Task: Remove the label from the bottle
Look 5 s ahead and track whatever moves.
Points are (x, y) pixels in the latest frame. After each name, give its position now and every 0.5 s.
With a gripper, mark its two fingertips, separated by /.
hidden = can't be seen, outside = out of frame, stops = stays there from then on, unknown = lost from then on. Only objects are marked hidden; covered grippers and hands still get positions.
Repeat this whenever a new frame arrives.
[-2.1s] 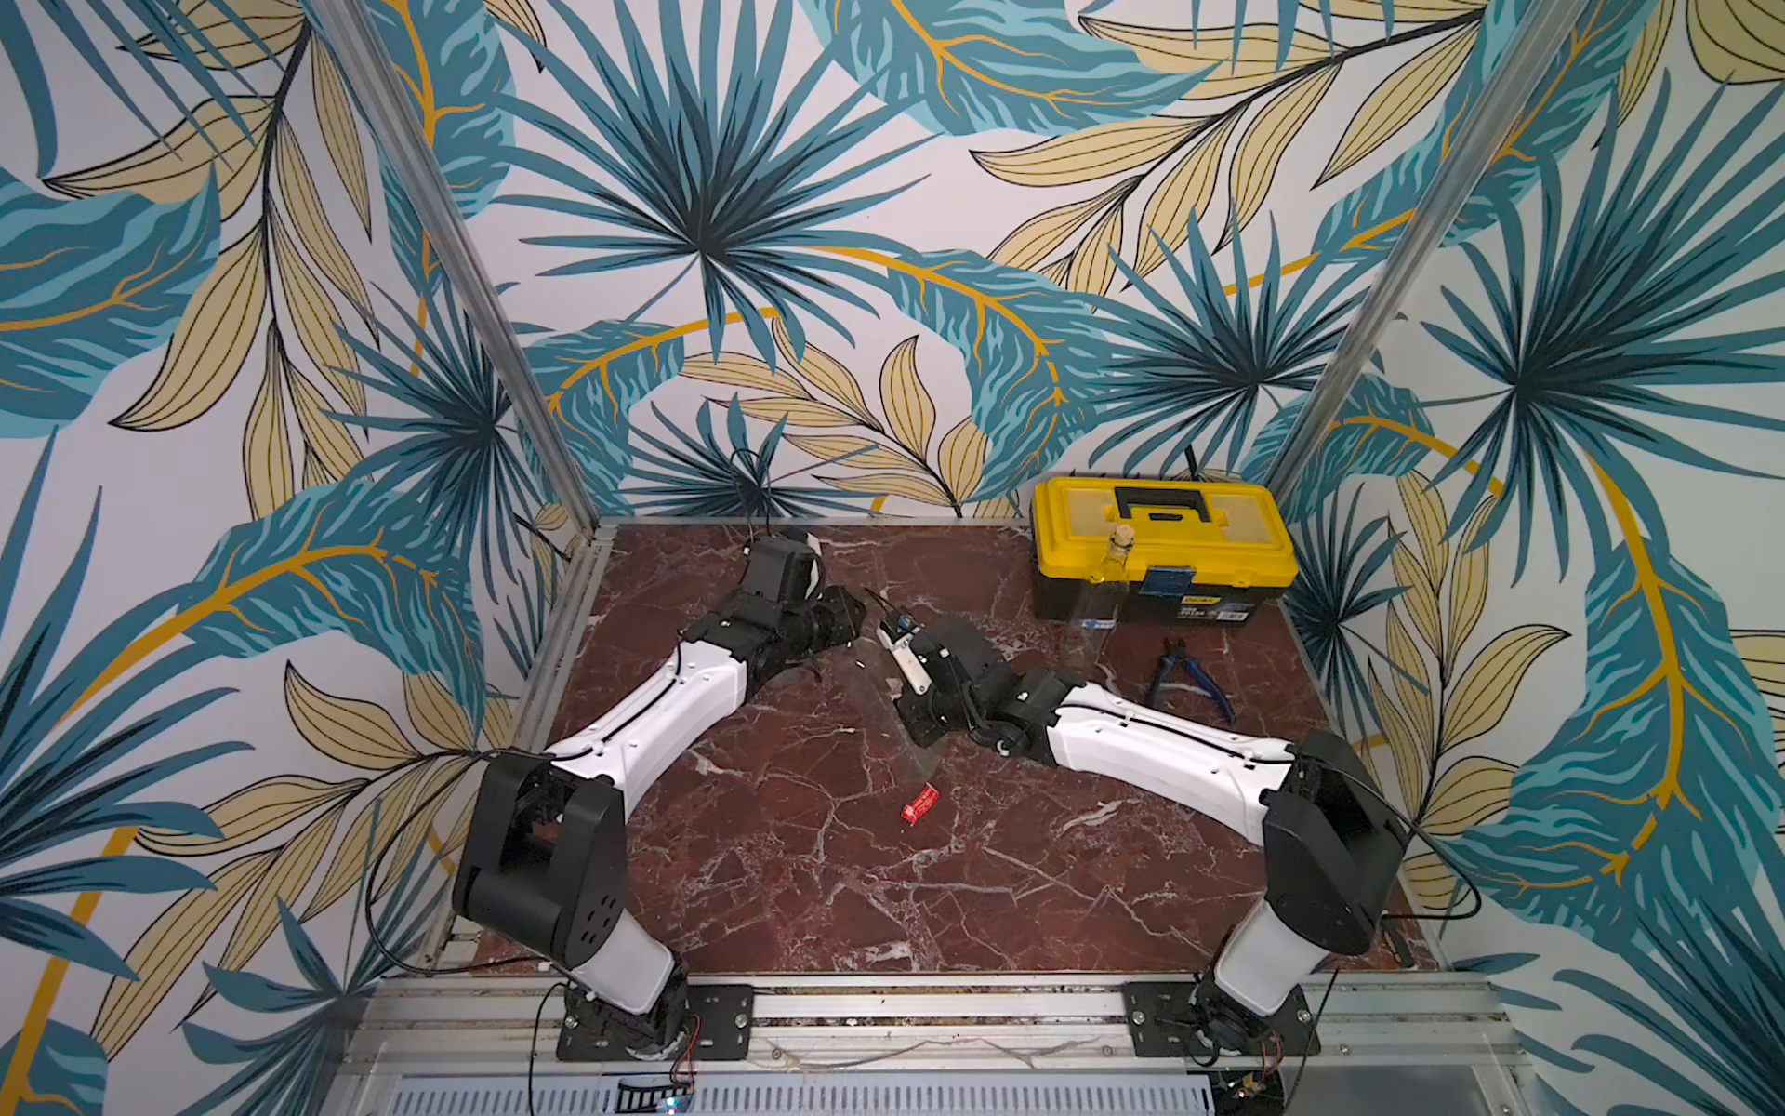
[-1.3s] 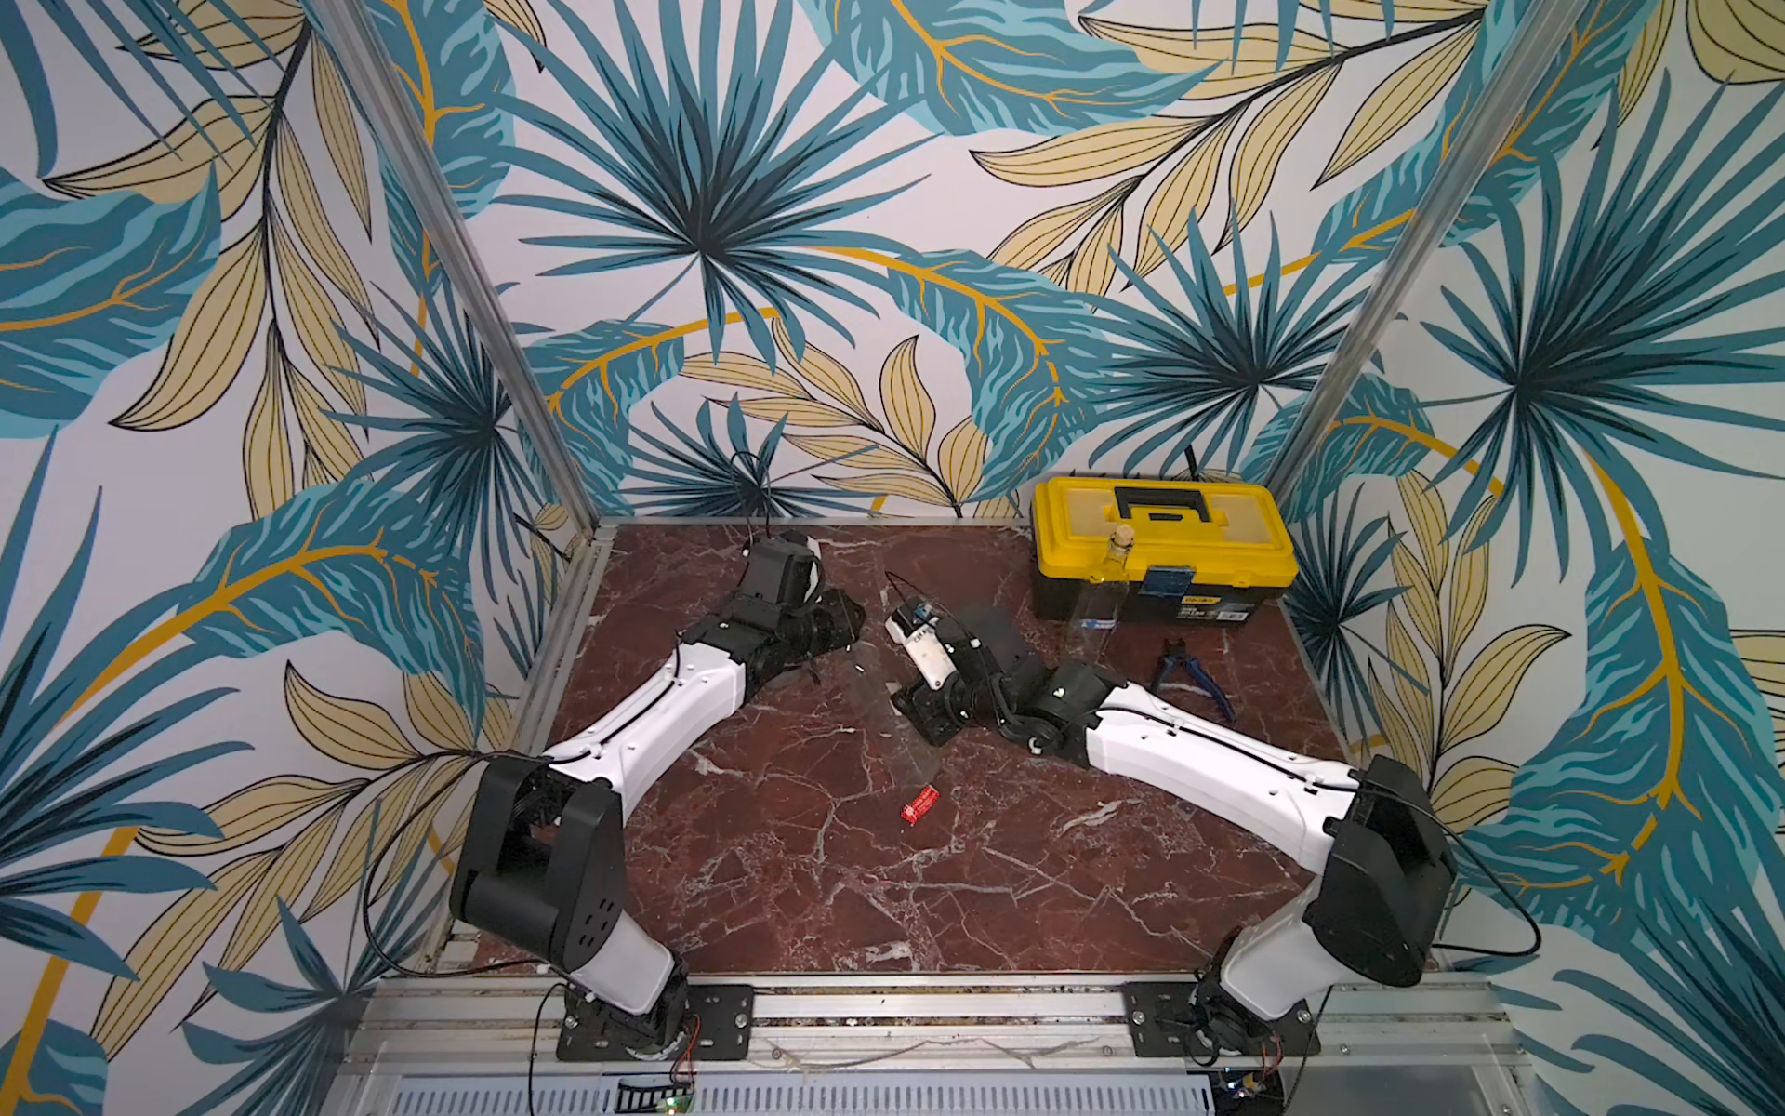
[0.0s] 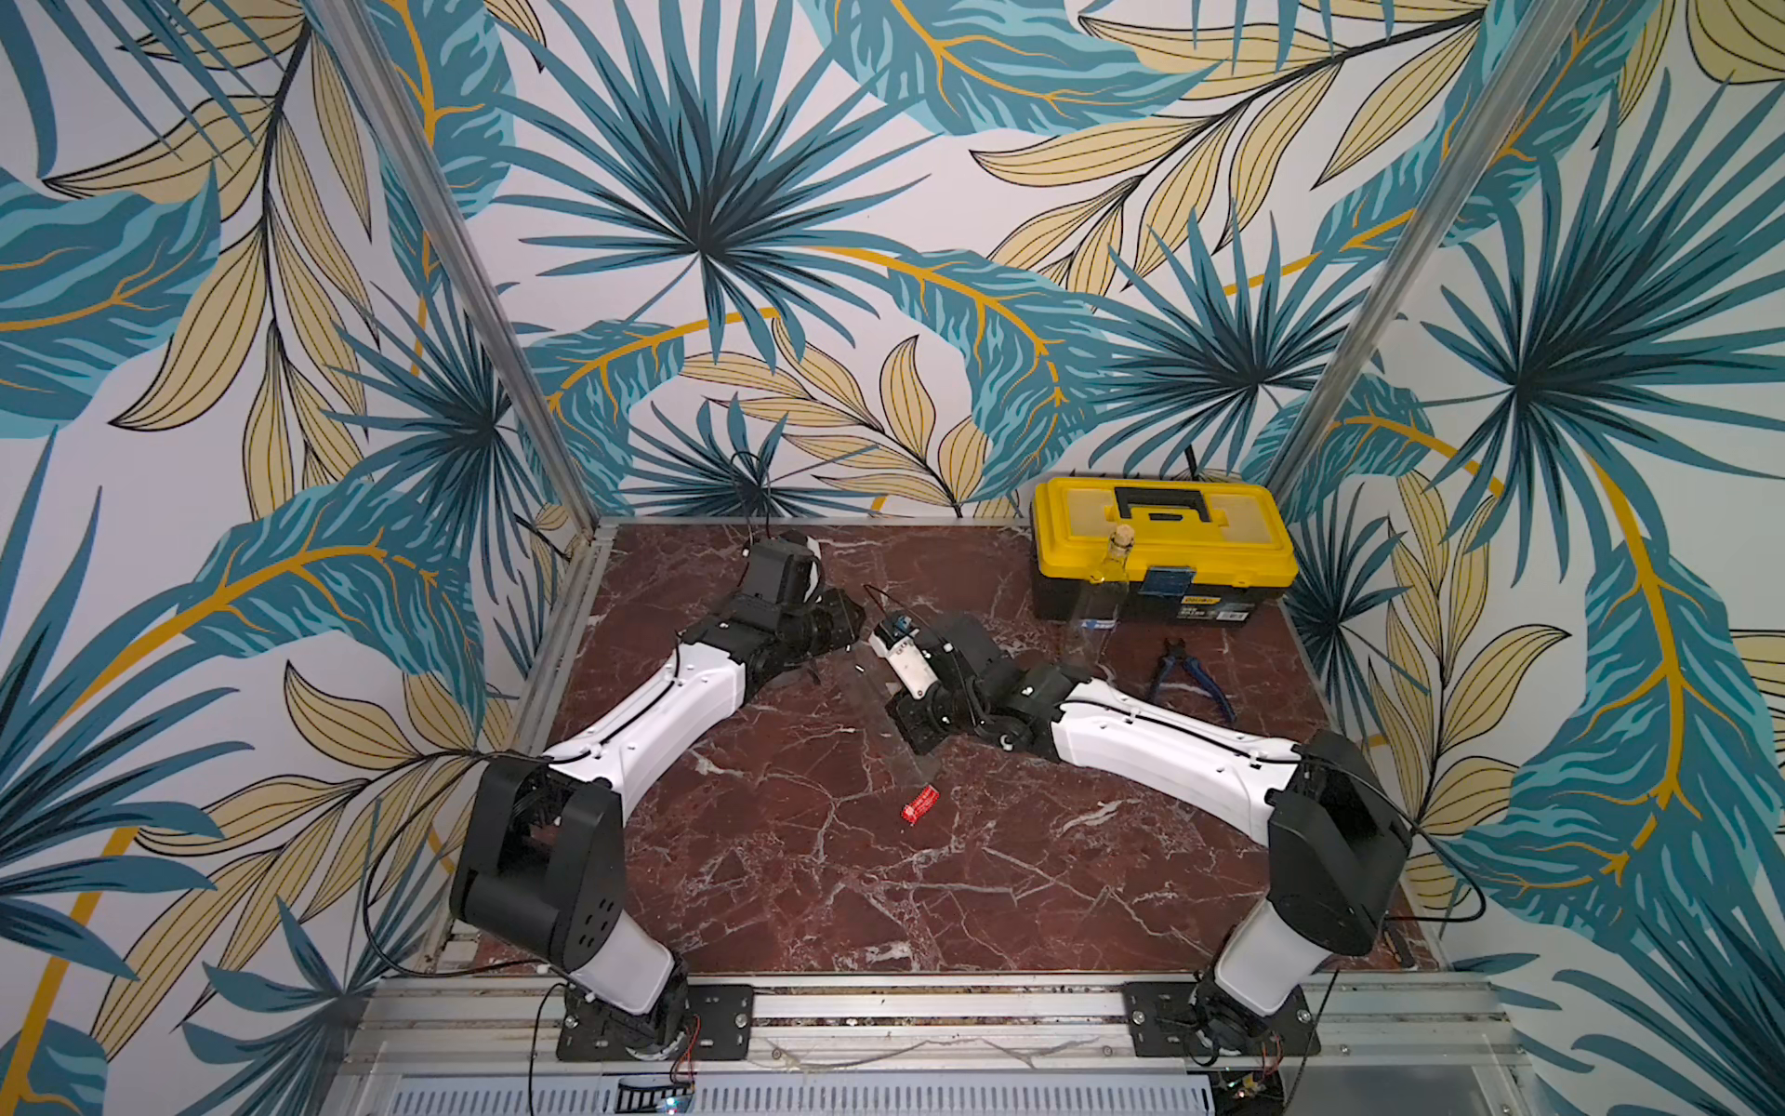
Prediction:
robot's right gripper: (889, 710)/(894, 705) (892, 707)/(893, 706) (897, 702)/(897, 702) (898, 700)/(899, 700) (902, 697)/(902, 697) (906, 693)/(907, 693) (913, 686)/(913, 686) (918, 681)/(918, 680) stops

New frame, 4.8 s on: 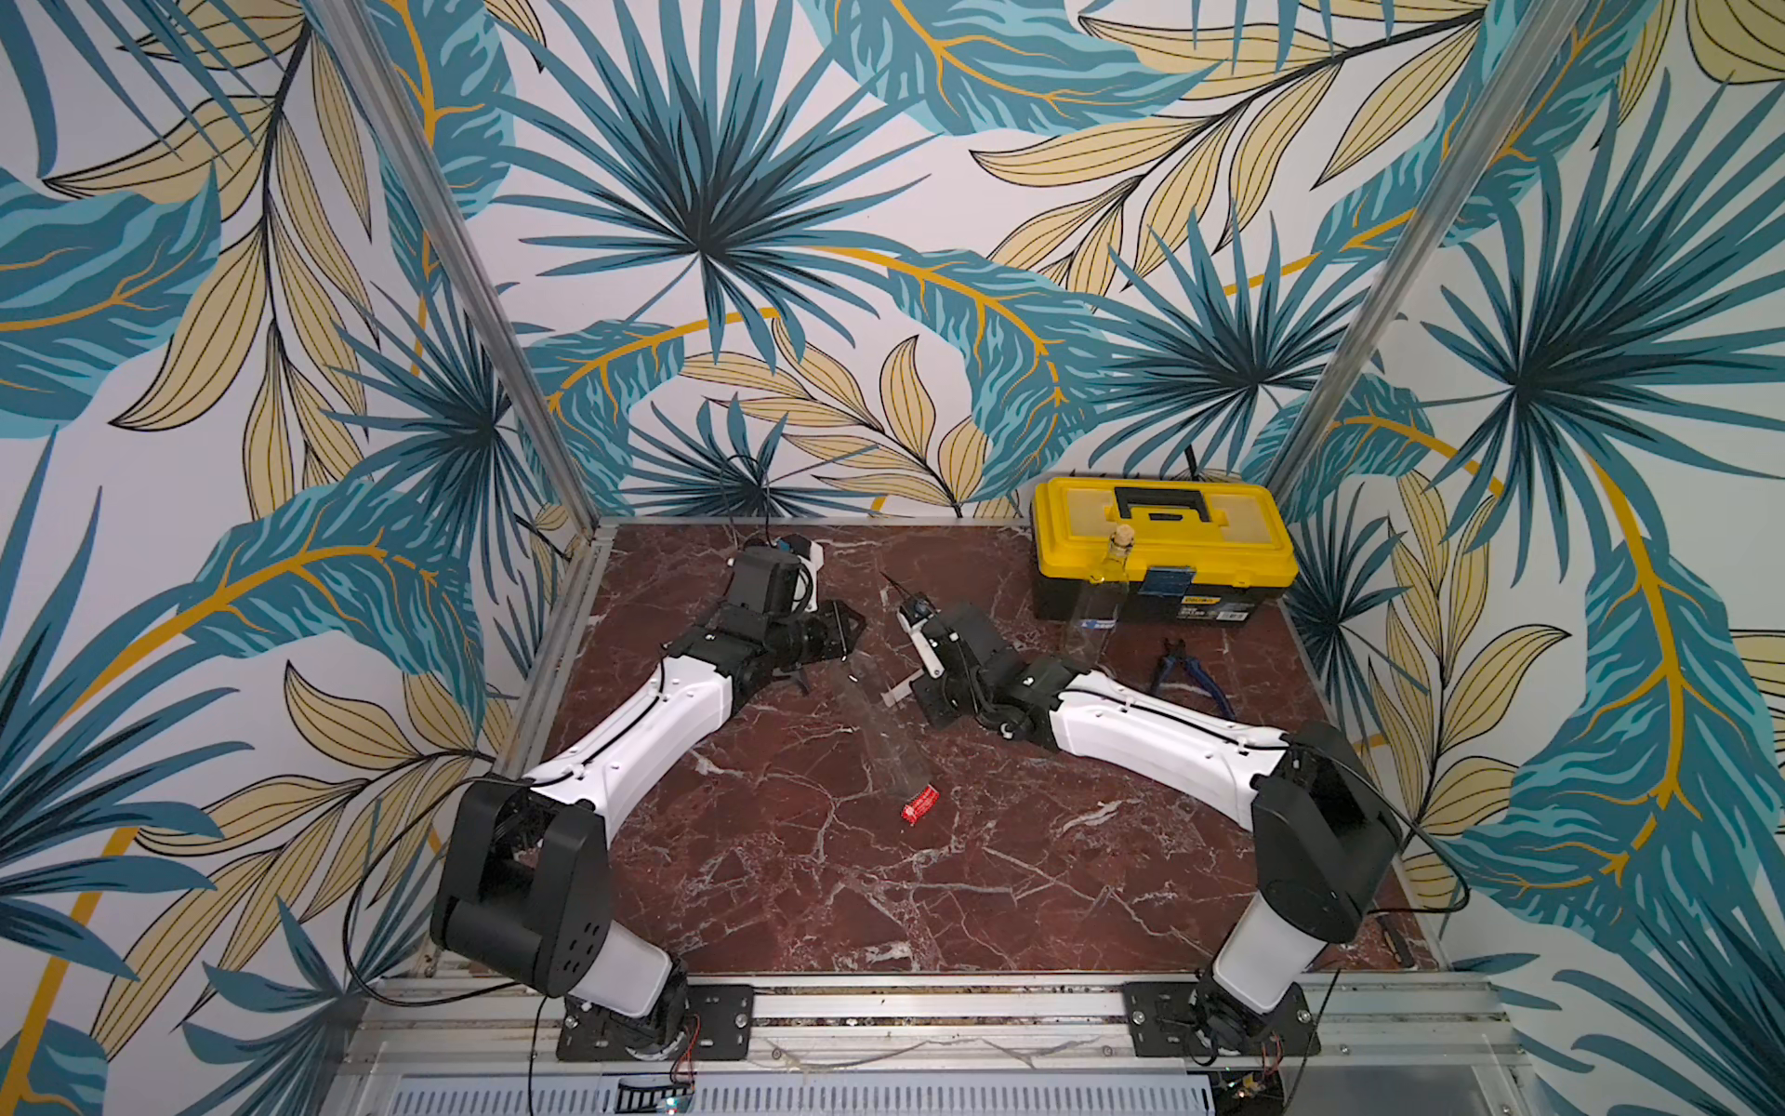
clear corked glass bottle: (881, 728) (881, 728) (881, 728) (881, 728) (890, 675) (872, 628) stops
orange label: (901, 692) (901, 689) (904, 686) (915, 684) (927, 677) (935, 686) (937, 699) (935, 705) (937, 711) (936, 713) (921, 729)
robot's left gripper: (847, 626)/(862, 622) (847, 623)/(863, 619) (850, 622)/(865, 619) (850, 622)/(865, 619) (853, 573)/(869, 570) (852, 526)/(869, 526) (856, 517)/(874, 519) (876, 531)/(894, 535) (871, 532)/(897, 537) (862, 532)/(895, 538) (838, 531)/(877, 535)
robot's right gripper: (928, 672)/(928, 672) (930, 671)/(930, 670) (931, 670)/(931, 670) (932, 663)/(933, 663) (939, 666)/(939, 666) (946, 687)/(946, 686) (941, 701)/(941, 701) (939, 705)/(939, 705) (941, 712)/(942, 712) (939, 714)/(939, 713) (925, 727)/(945, 715)

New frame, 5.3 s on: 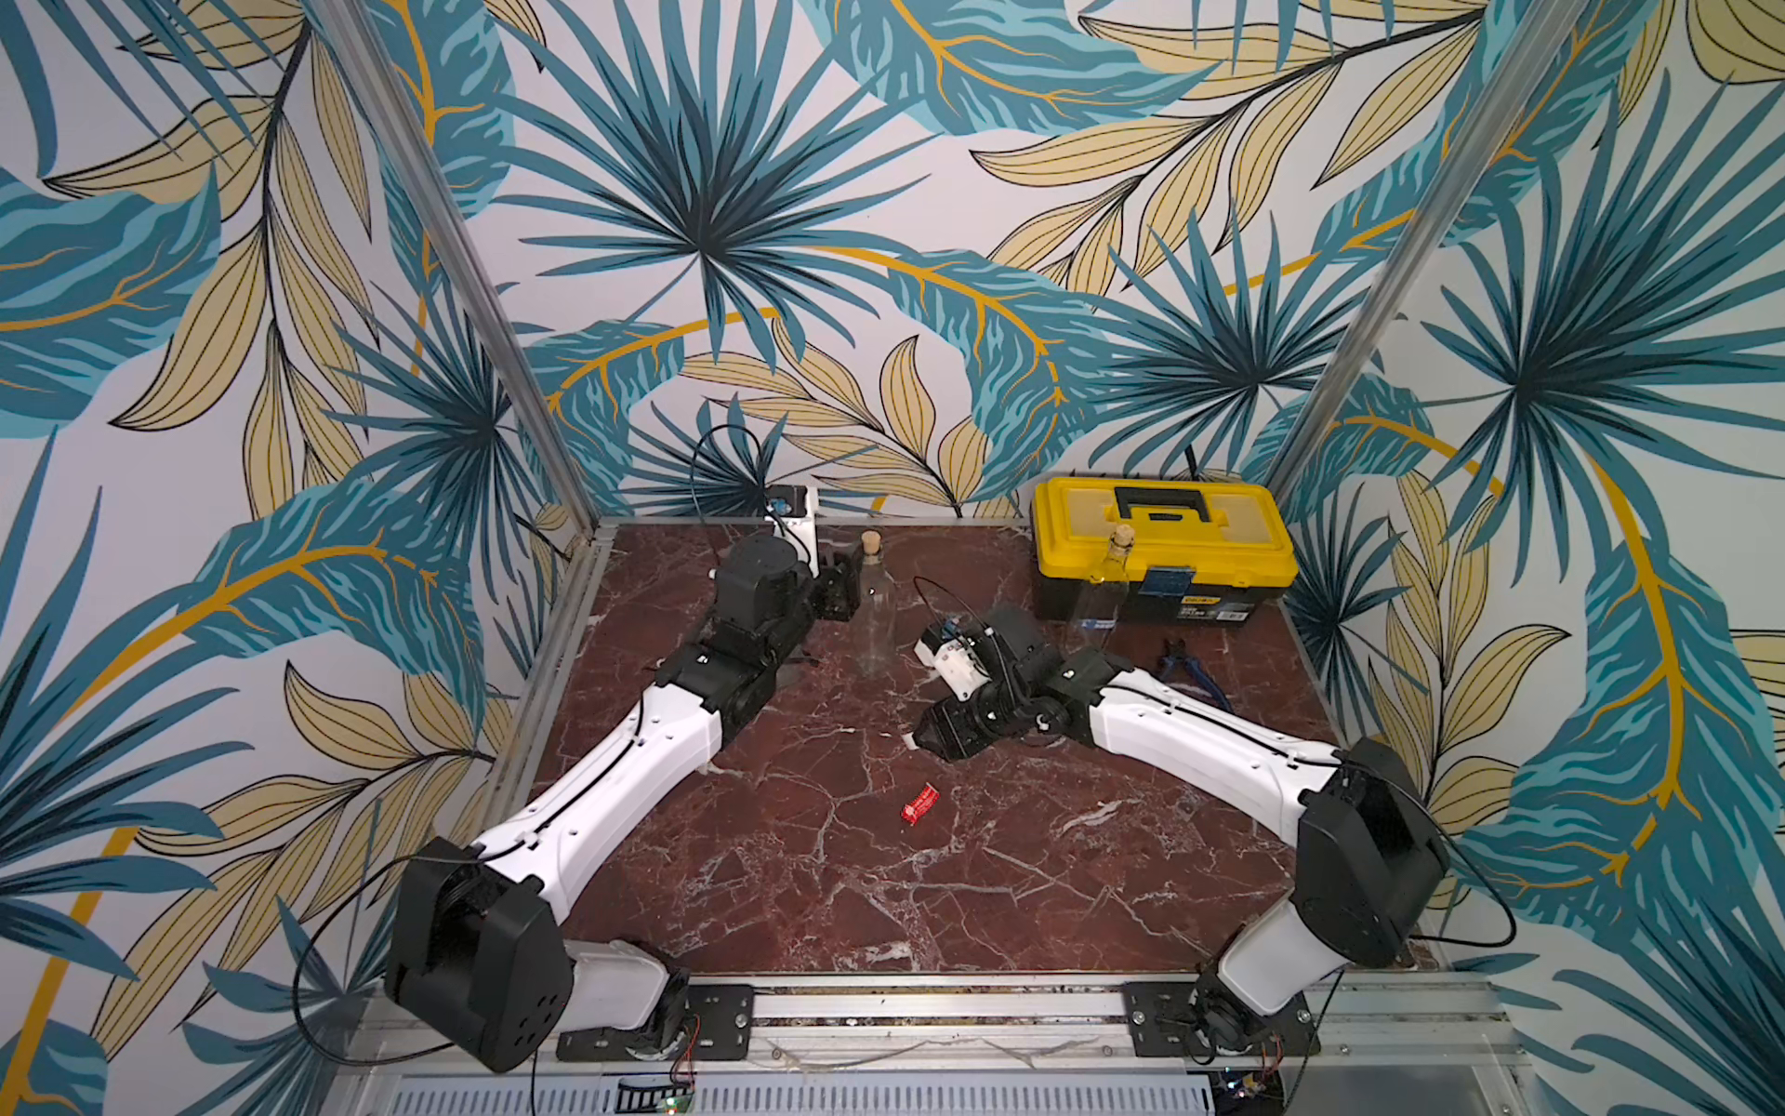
orange label: (912, 739) (898, 742) (879, 731) (889, 766) (895, 787) stops
glass bottle with blue label: (1099, 605) (1099, 605) (1099, 605) (1099, 605) (1099, 605) (1099, 605) (1099, 605) (1099, 605) (1098, 605) (1095, 608) (1065, 629)
robot's left gripper: (821, 548)/(860, 550) (814, 592)/(853, 592) (854, 672)/(888, 674) (856, 716)/(889, 717) (850, 715)/(883, 716) (857, 662)/(892, 665) (873, 621)/(908, 626) stops
robot's right gripper: (917, 740)/(946, 721) (905, 739)/(937, 721) (888, 729)/(920, 714) (887, 718)/(919, 709) (888, 722)/(919, 715) (969, 675)/(1010, 667) (1091, 548)/(1155, 554) (1084, 522)/(1146, 525) (1091, 536)/(1133, 539) (1100, 547)/(1118, 548) (1061, 554)/(1079, 550)

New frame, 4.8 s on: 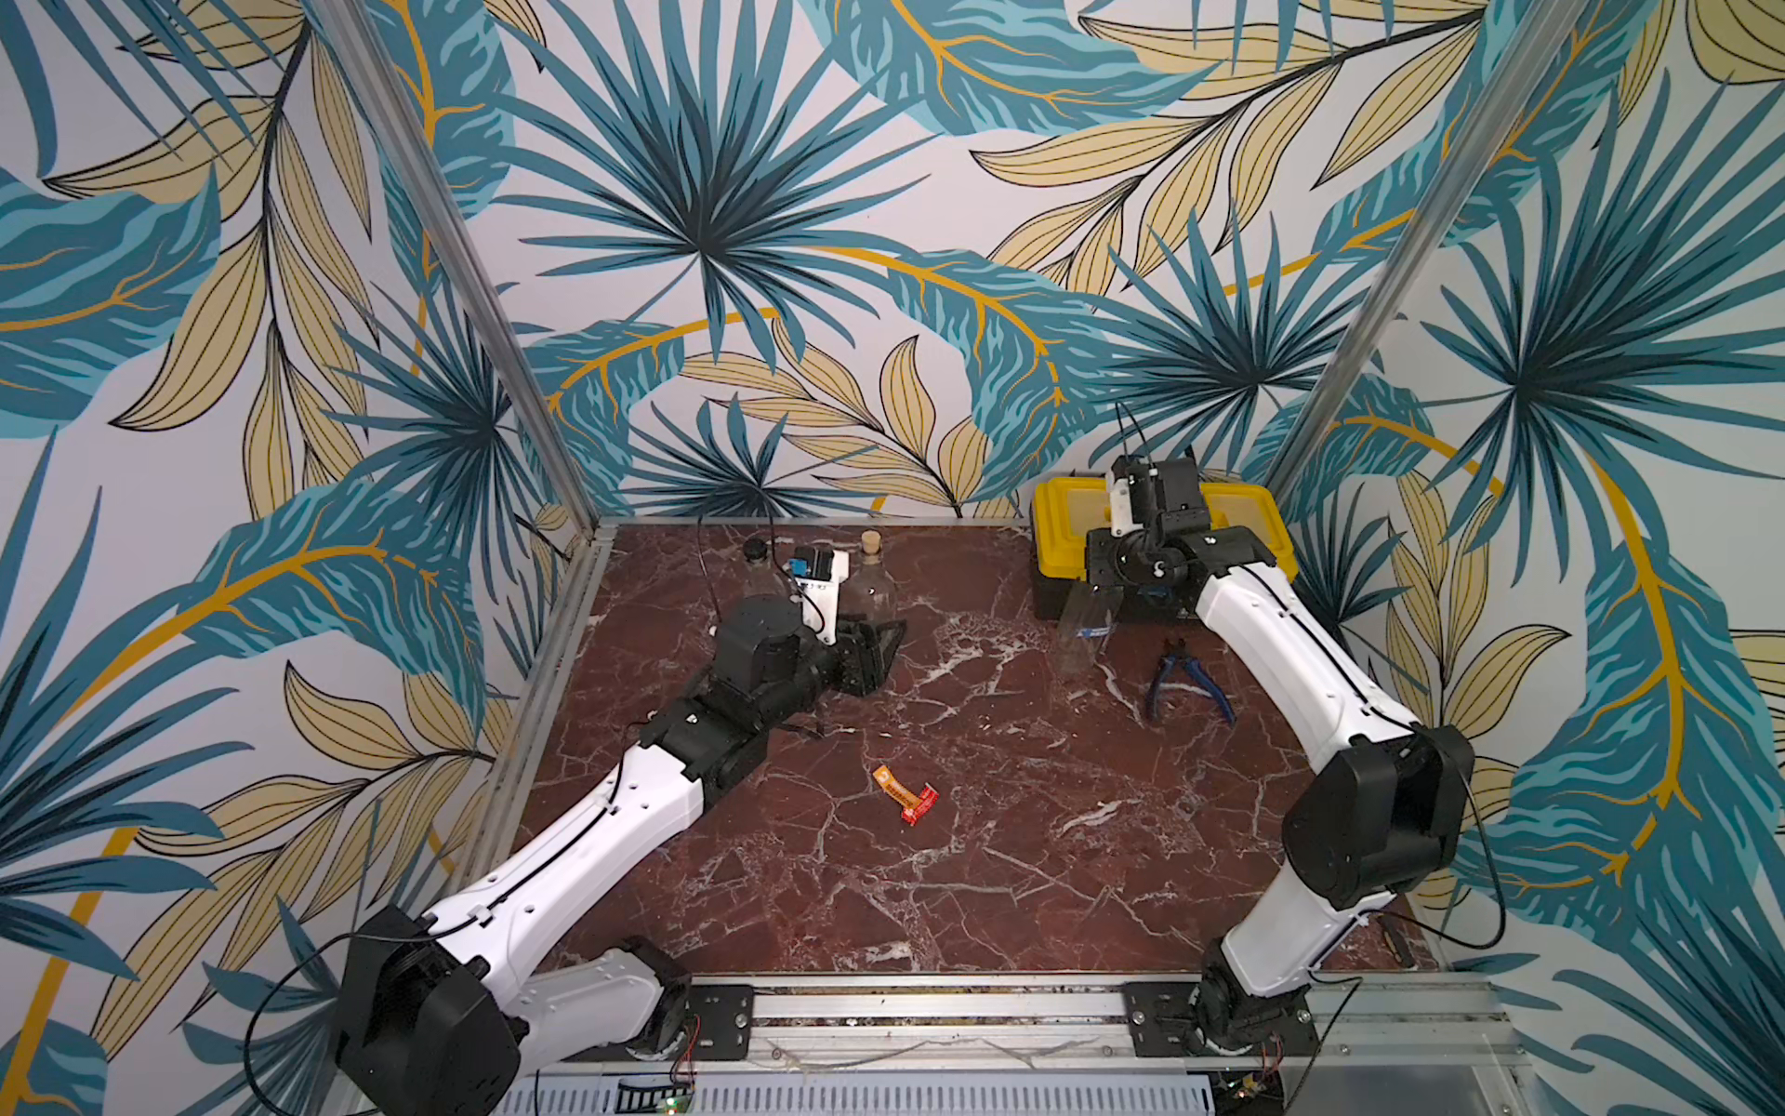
glass bottle with blue label: (1090, 614) (1014, 659) (970, 688) (958, 702) stops
robot's left gripper: (868, 620)/(903, 625) (873, 607)/(908, 614) (875, 608)/(910, 615) (878, 604)/(913, 610) (880, 603)/(916, 610) (880, 602)/(916, 610) (870, 598)/(907, 611) (929, 606)/(961, 627) (959, 615)/(989, 638) stops
robot's right gripper: (1089, 553)/(1108, 552) (989, 601)/(1005, 592) (948, 635)/(961, 621) (941, 646)/(952, 631) (933, 655)/(951, 631) (923, 655)/(957, 615) (929, 602)/(982, 561) (1008, 552)/(1075, 538) (1015, 571)/(1081, 563) (1013, 573)/(1078, 566) (1011, 583)/(1074, 576)

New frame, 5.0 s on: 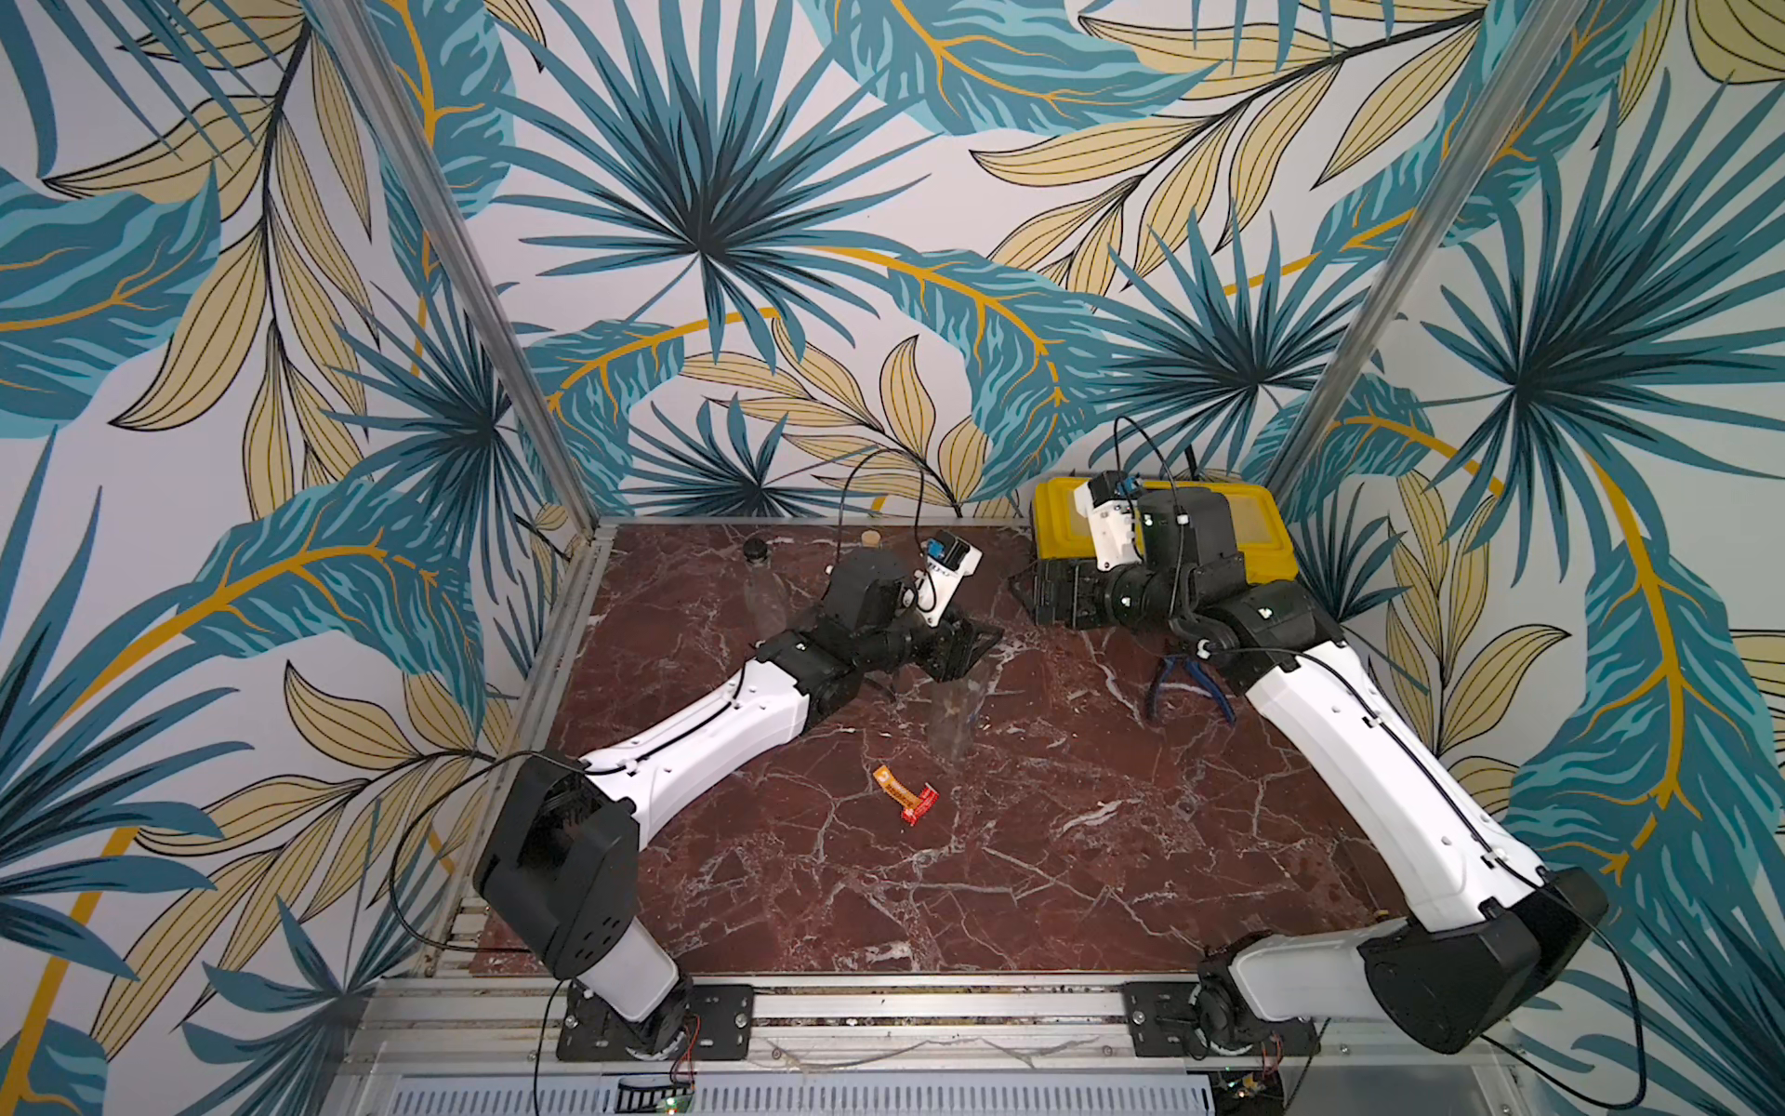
robot's left gripper: (971, 612)/(1000, 633) (971, 614)/(1000, 634) (974, 621)/(995, 635) (970, 618)/(985, 626) (945, 611)/(962, 615) (922, 610)/(939, 609) stops
robot's right gripper: (1011, 583)/(1074, 576) (1009, 586)/(1071, 579) (1006, 591)/(1068, 584) (1004, 593)/(1065, 585) (1008, 647)/(1048, 639) (980, 706)/(1005, 693) (958, 707)/(978, 692) (955, 710)/(973, 696) (955, 701)/(967, 691) stops

